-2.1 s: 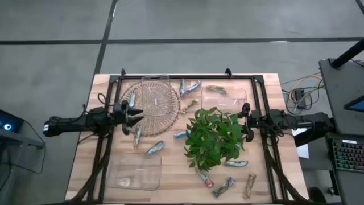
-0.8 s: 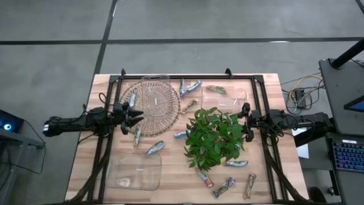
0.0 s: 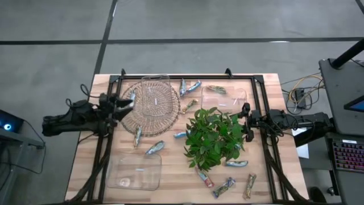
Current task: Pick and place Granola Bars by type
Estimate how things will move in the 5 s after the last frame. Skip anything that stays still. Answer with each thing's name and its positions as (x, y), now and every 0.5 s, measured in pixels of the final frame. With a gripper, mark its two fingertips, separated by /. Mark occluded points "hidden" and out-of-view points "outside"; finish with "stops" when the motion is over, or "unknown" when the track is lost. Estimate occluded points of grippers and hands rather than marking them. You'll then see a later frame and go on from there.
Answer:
robot's left gripper: (137, 102)/(137, 109) (129, 86)/(133, 94) (118, 66)/(129, 70) (115, 63)/(127, 64) (118, 74)/(129, 76) (123, 89)/(133, 89) (124, 96)/(133, 96) (126, 99)/(134, 99) (127, 101)/(136, 101) (129, 102)/(137, 103) (131, 102)/(133, 102)

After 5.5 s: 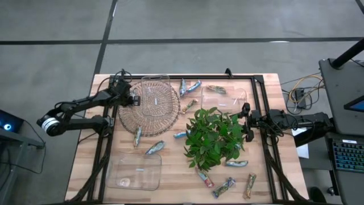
silver-blue wrapped granola bar: (133, 98) (130, 89) (128, 81) (129, 77) (132, 76) (145, 78) (171, 80) (189, 78) (199, 77) (209, 75) (215, 75)
robot's left gripper: (132, 102)/(132, 102) (130, 95)/(130, 95) (128, 85)/(128, 85) (128, 83)/(128, 83) (133, 84)/(133, 84) (149, 83)/(149, 83) (172, 84)/(172, 84) (196, 82)/(196, 82) (211, 80)/(211, 80) (214, 79)/(214, 79) (214, 80)/(214, 80)
robot's right gripper: (230, 125)/(229, 117) (230, 125)/(229, 117) (230, 125)/(229, 117) (230, 125)/(229, 117) (230, 125)/(229, 117) (230, 125)/(229, 117) (230, 125)/(229, 117) (230, 125)/(229, 117) (230, 124)/(230, 116) (231, 123)/(230, 115) (232, 118)/(231, 111)

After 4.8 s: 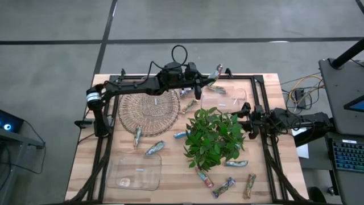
silver-blue wrapped granola bar: (215, 75) (215, 76) (216, 79) (216, 82) (216, 83) (217, 83) (221, 83) (230, 94) (234, 101) (235, 106) (235, 108)
robot's left gripper: (214, 79)/(214, 79) (214, 83)/(214, 83) (214, 85)/(214, 85) (214, 86)/(214, 86) (214, 87)/(214, 87) (214, 87)/(214, 87) (208, 75)/(210, 80) (202, 74)/(204, 78) (200, 75)/(202, 80) stops
robot's right gripper: (232, 121)/(231, 114) (234, 111)/(234, 103) (225, 101)/(229, 91) (216, 90)/(219, 79) (213, 85)/(215, 77) (214, 80)/(215, 80) (220, 78)/(220, 78) (229, 89)/(229, 89) (233, 96)/(233, 96) (234, 102)/(235, 102) (234, 105)/(235, 105)

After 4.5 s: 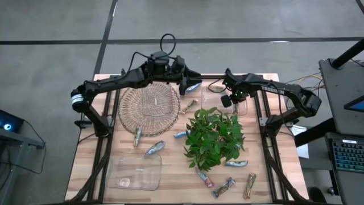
robot's left gripper: (200, 75)/(201, 80) (200, 75)/(201, 80) (199, 76)/(201, 81) (195, 78)/(196, 83) (181, 85)/(182, 90) (171, 92)/(172, 97) (162, 101)/(163, 105) (149, 108)/(152, 111) (135, 114)/(140, 116) (136, 123)/(141, 124) (135, 122)/(140, 123)
robot's right gripper: (234, 102)/(235, 102) (234, 105)/(235, 105) (233, 105)/(237, 104) (227, 95)/(231, 93) (219, 84)/(223, 81) (215, 85)/(219, 82) (214, 86)/(217, 82) (214, 86)/(218, 82) (215, 87)/(218, 83) (218, 91)/(222, 87) (227, 95)/(230, 92)

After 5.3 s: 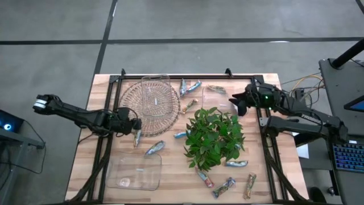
teal wrapped granola bar: (236, 163) (236, 163) (236, 163) (236, 163) (236, 163) (236, 163) (236, 163) (236, 163) (236, 163) (240, 153) (243, 143)
robot's left gripper: (137, 123)/(141, 123) (137, 123)/(141, 123) (138, 123)/(142, 124) (139, 124)/(143, 124) (140, 124)/(144, 125) (140, 124)/(144, 125) (140, 125)/(145, 126) (141, 125)/(145, 126) (141, 125)/(145, 126) stops
robot's right gripper: (229, 100)/(231, 96) (230, 105)/(232, 102) (230, 105)/(232, 102) (232, 126)/(231, 122) (237, 143)/(235, 139) (240, 159)/(240, 155) (238, 162)/(239, 158) (237, 168)/(237, 165) (235, 168)/(235, 161) (233, 166)/(233, 161) (235, 159)/(235, 158)

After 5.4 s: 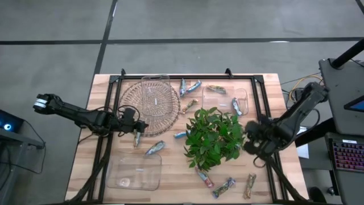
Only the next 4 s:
teal wrapped granola bar: (246, 134) (245, 110) (234, 92) (220, 75) (195, 68) (171, 70) (158, 75) stops
robot's left gripper: (144, 125)/(148, 125) (145, 124)/(149, 125) (147, 115)/(150, 116) (148, 98)/(152, 101) (151, 86)/(154, 91) (152, 81)/(154, 86) (154, 76)/(157, 84) (157, 75)/(160, 82) (158, 77)/(159, 77)
robot's right gripper: (244, 131)/(244, 131) (245, 111)/(245, 110) (240, 91)/(240, 91) (221, 75)/(222, 75) (194, 69)/(194, 68) (170, 72)/(170, 72) (158, 77)/(158, 77) stops

